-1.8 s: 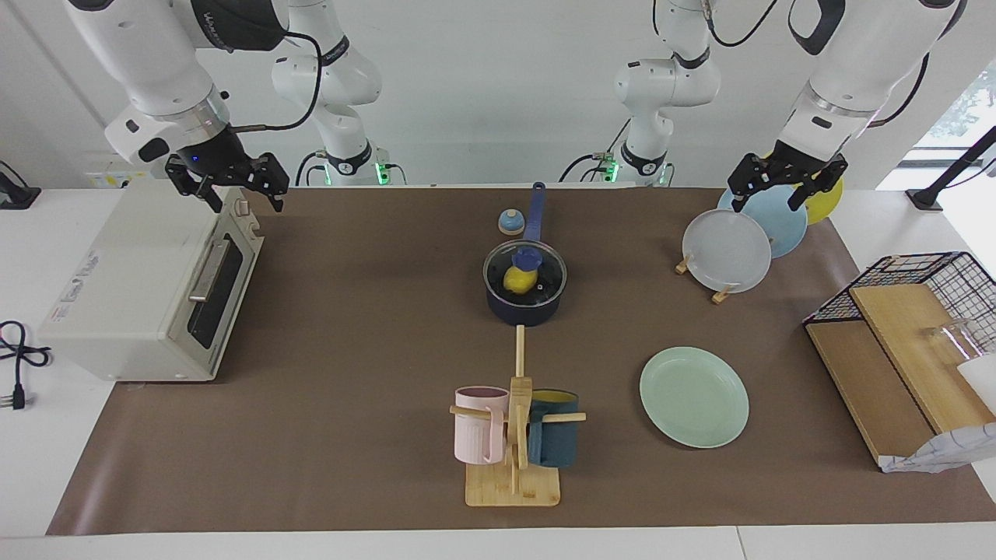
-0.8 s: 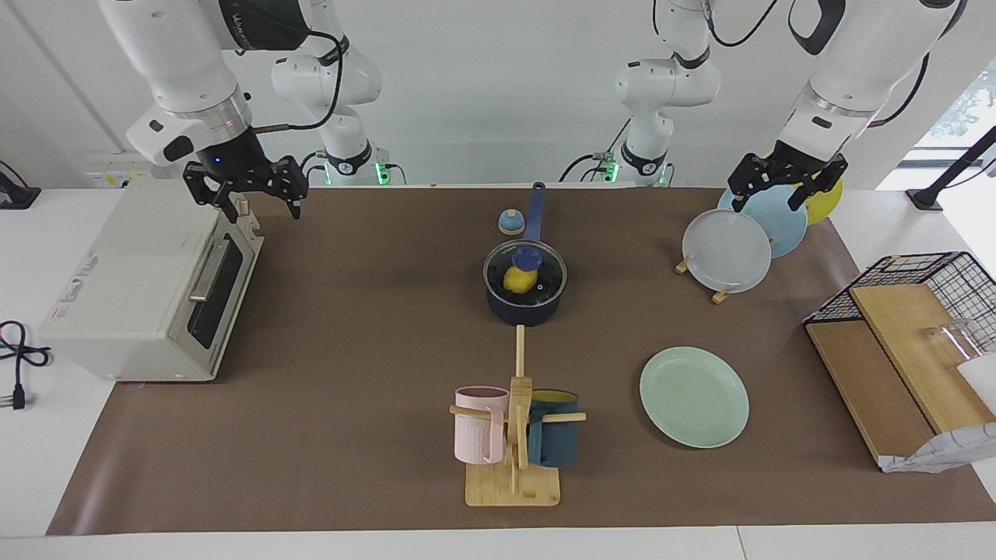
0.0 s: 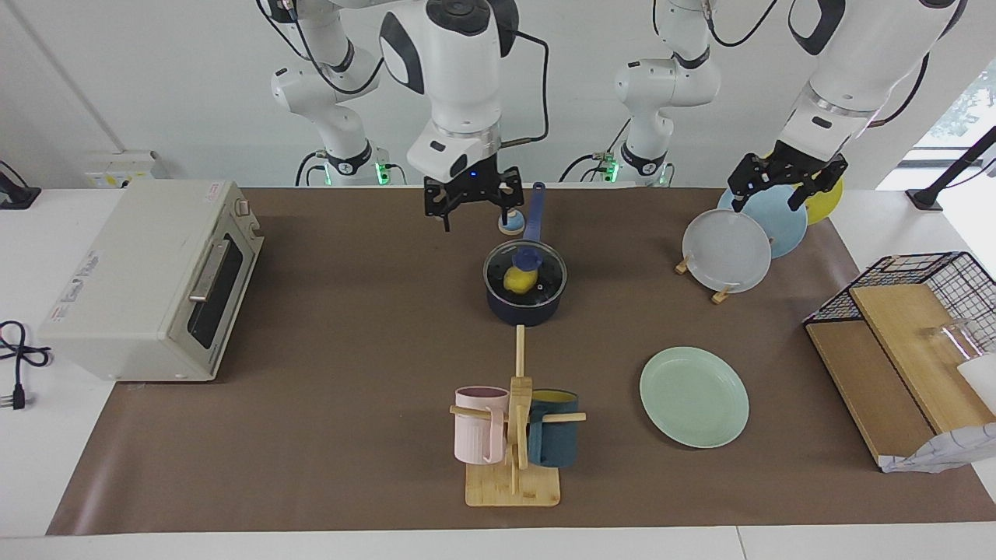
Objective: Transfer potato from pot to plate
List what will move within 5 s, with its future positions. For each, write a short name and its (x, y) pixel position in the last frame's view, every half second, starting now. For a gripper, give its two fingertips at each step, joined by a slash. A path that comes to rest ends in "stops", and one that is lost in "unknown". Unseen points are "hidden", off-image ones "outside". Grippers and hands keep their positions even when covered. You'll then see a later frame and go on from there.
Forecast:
glass lid with blue knob: (524, 274) (524, 274) (524, 274) (524, 274) (524, 274) (524, 274) (524, 274) (524, 274) (522, 273) (477, 292) (362, 333)
robot's right gripper: (447, 228)/(500, 223) (491, 245)/(538, 237) (499, 251)/(542, 242) (499, 264)/(541, 255) (505, 270)/(546, 261) (507, 272)/(545, 263) (508, 273)/(546, 264) (513, 273)/(542, 267) (513, 273)/(541, 267) (481, 277)/(513, 271) (323, 337)/(359, 328)

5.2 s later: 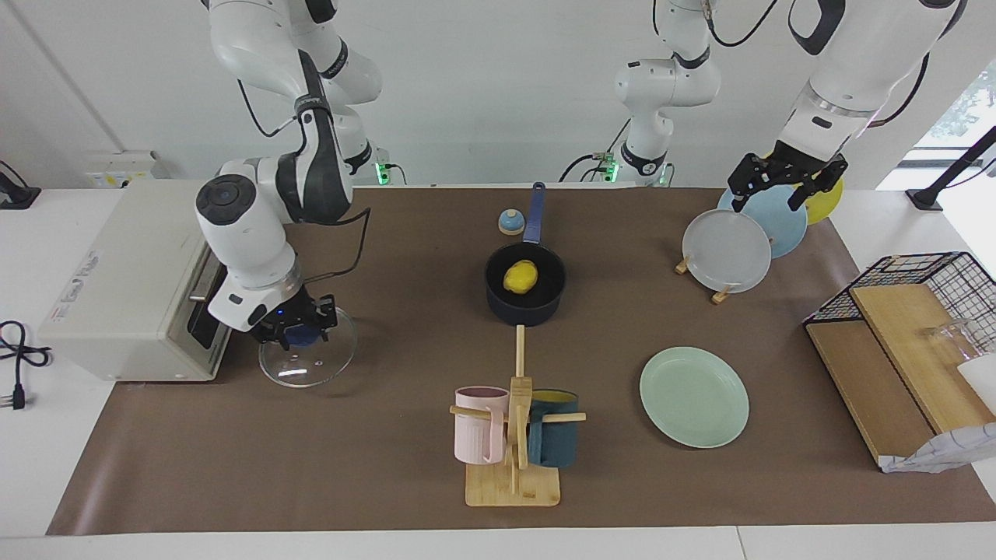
robot's left gripper: (740, 207)/(792, 205) (740, 207)/(792, 205) (740, 207)/(792, 205) (740, 207)/(792, 205) (729, 208)/(781, 206) (683, 206)/(734, 205) (638, 199)/(686, 195) (609, 196)/(655, 194) (563, 224)/(606, 220) (523, 263)/(562, 254) (503, 264)/(541, 254)
robot's right gripper: (285, 348)/(320, 340) (281, 350)/(313, 343) (277, 353)/(319, 344) (255, 313)/(308, 304) (244, 233)/(301, 227) (230, 205)/(287, 201) (231, 208)/(287, 206) (221, 206)/(278, 207) (204, 209)/(260, 211) stops

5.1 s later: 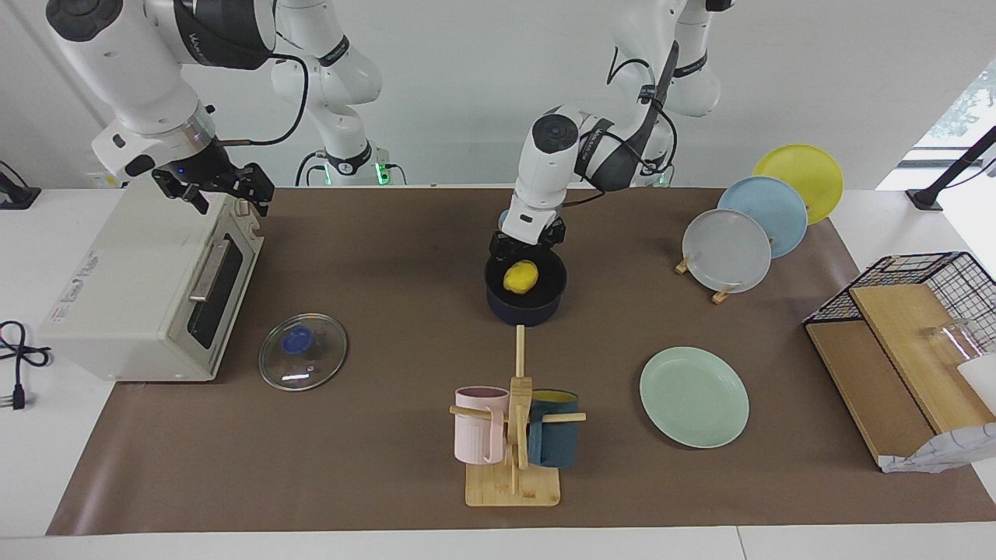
yellow potato: (521, 277) (521, 277) (521, 277) (519, 279) (517, 280) (517, 280) (521, 280) (539, 271) (585, 280) (646, 315) (686, 350)
robot's left gripper: (503, 264)/(541, 254) (498, 272)/(534, 261) (498, 275)/(534, 264) (500, 275)/(530, 266) (502, 274)/(526, 267) (503, 275)/(527, 268) (504, 275)/(528, 268) (525, 264)/(551, 256) (568, 270)/(596, 263) (636, 304)/(664, 298) (673, 341)/(701, 336)

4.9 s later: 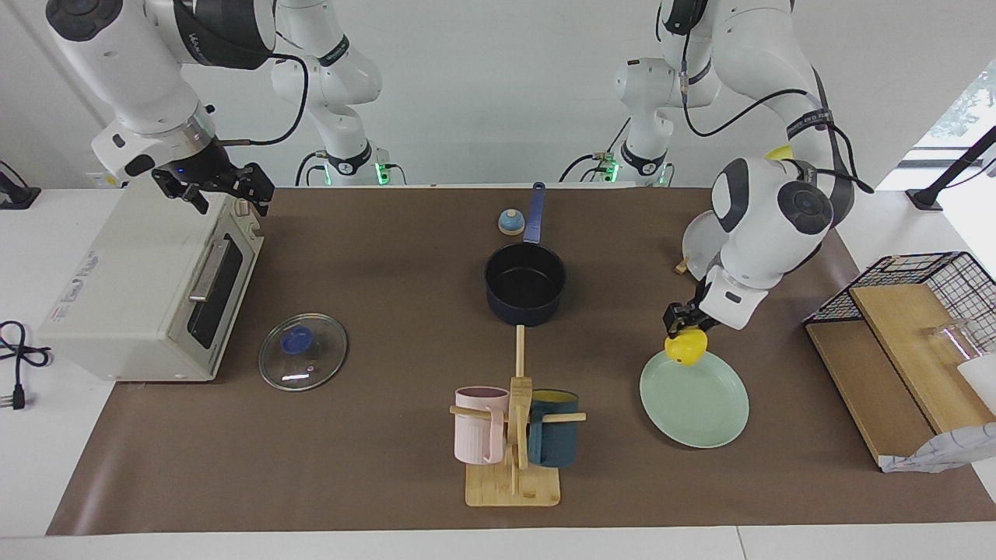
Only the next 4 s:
yellow potato: (686, 345) (684, 371) (684, 378) stops
robot's left gripper: (673, 334)/(701, 328) (671, 361)/(698, 355) (673, 368)/(700, 362) (669, 368)/(710, 359) (687, 341)/(731, 332) (748, 290)/(794, 280) (756, 216)/(805, 209) (750, 213)/(798, 206) (759, 210)/(808, 202)

